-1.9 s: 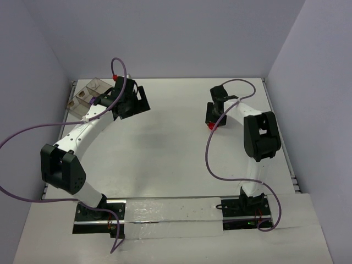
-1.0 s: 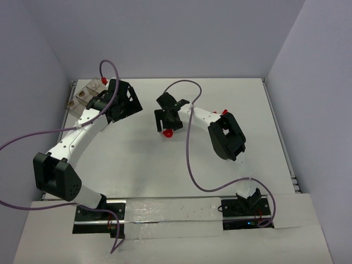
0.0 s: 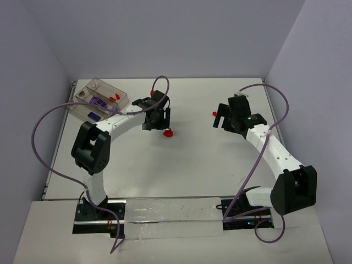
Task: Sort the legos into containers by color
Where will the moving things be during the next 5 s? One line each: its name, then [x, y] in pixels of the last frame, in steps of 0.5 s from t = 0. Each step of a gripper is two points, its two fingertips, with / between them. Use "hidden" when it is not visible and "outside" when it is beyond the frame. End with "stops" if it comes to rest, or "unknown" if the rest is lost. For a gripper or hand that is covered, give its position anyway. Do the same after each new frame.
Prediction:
round red lego: [168, 133] [168, 133] [167, 132] [167, 132] [167, 132] [167, 132] [167, 132] [167, 132] [166, 131] [149, 112] [121, 87]
robot's left gripper: [151, 129]/[166, 130] [162, 127]/[176, 131] [162, 131]/[173, 135] [164, 130]/[169, 132] [163, 129]/[167, 131] [160, 128]/[169, 131] [161, 128]/[168, 130] [161, 128]/[168, 130] [163, 131]/[166, 132] [156, 118]/[157, 118] [113, 82]/[115, 81]

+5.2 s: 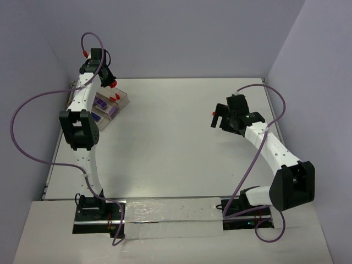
round red lego: [113, 84] [112, 90] [115, 98] [115, 99] hidden hidden hidden hidden hidden hidden [115, 99]
rectangular red lego brick: hidden hidden hidden [224, 112] [224, 112] [224, 112] [213, 112] [172, 115] [167, 125] stops
robot's left gripper: [110, 84]/[111, 83] [108, 90]/[110, 89] [102, 93]/[113, 87] [132, 82]/[147, 79] [142, 105]/[156, 102] [145, 105]/[160, 103] [147, 104]/[162, 102] [128, 107]/[142, 101] [121, 111]/[135, 104] [134, 117]/[148, 112] [159, 123]/[172, 119]
robot's right gripper: [213, 125]/[231, 130] [212, 123]/[229, 128] [212, 123]/[229, 128] [215, 107]/[231, 113] [222, 109]/[233, 114] [223, 111]/[228, 113] [223, 112]/[226, 113] [169, 115]/[172, 115] [161, 127]/[170, 126] [171, 122]/[186, 121] [213, 113]/[230, 118]

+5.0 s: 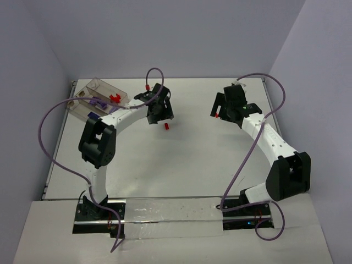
rectangular red lego brick: [167, 127] [167, 127] [151, 112] [133, 95] [124, 93] [116, 93] hidden hidden hidden hidden hidden
robot's left gripper: [157, 122]/[170, 118] [162, 125]/[171, 123] [163, 123]/[164, 123] [136, 94]/[137, 93] [114, 83]/[115, 83] [111, 89]/[113, 88] [109, 90]/[115, 87] [128, 90]/[142, 85] [133, 106]/[147, 102] stops
robot's right gripper: [214, 113]/[230, 118] [211, 116]/[228, 121] [210, 117]/[227, 122] [209, 117]/[225, 122] [207, 116]/[224, 121] [206, 116]/[223, 121] [207, 116]/[224, 120] [211, 110]/[227, 116] [208, 108]/[223, 112] [205, 112]/[217, 114] [209, 114]/[212, 115]

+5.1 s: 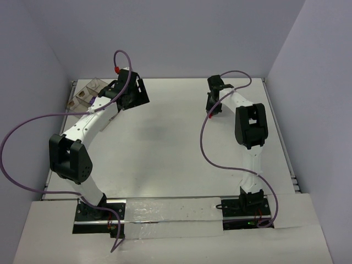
small stepped red lego: [211, 116] [194, 112] [187, 112] [182, 115] [178, 118] [177, 121] [178, 125] [178, 125] [178, 125] [177, 126] hidden
robot's left gripper: [133, 105]/[147, 101] [144, 109]/[158, 105] [151, 117]/[164, 113] [163, 121]/[174, 117] [159, 122]/[171, 118] [149, 122]/[162, 117] [150, 122]/[163, 117] [174, 122]/[189, 119] [172, 126]/[183, 125] [176, 127]/[176, 127] [168, 119]/[168, 119]
robot's right gripper: [209, 114]/[211, 115] [193, 111]/[196, 112] [186, 110]/[188, 111] [178, 119]/[179, 121] [178, 112]/[180, 113] [171, 122]/[182, 124] [198, 99]/[212, 105] [212, 115]/[226, 122] [211, 113]/[224, 120] [210, 113]/[223, 121] [208, 116]/[221, 123]

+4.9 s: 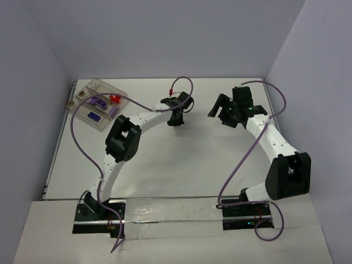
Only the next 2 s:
robot's left gripper: [173, 125]/[174, 125] [132, 91]/[133, 91] [115, 86]/[115, 86] [111, 91]/[112, 91] [106, 90]/[113, 87]
robot's right gripper: [208, 115]/[222, 122] [206, 117]/[220, 124] [204, 121]/[218, 127] [202, 119]/[215, 125] [203, 118]/[217, 125]

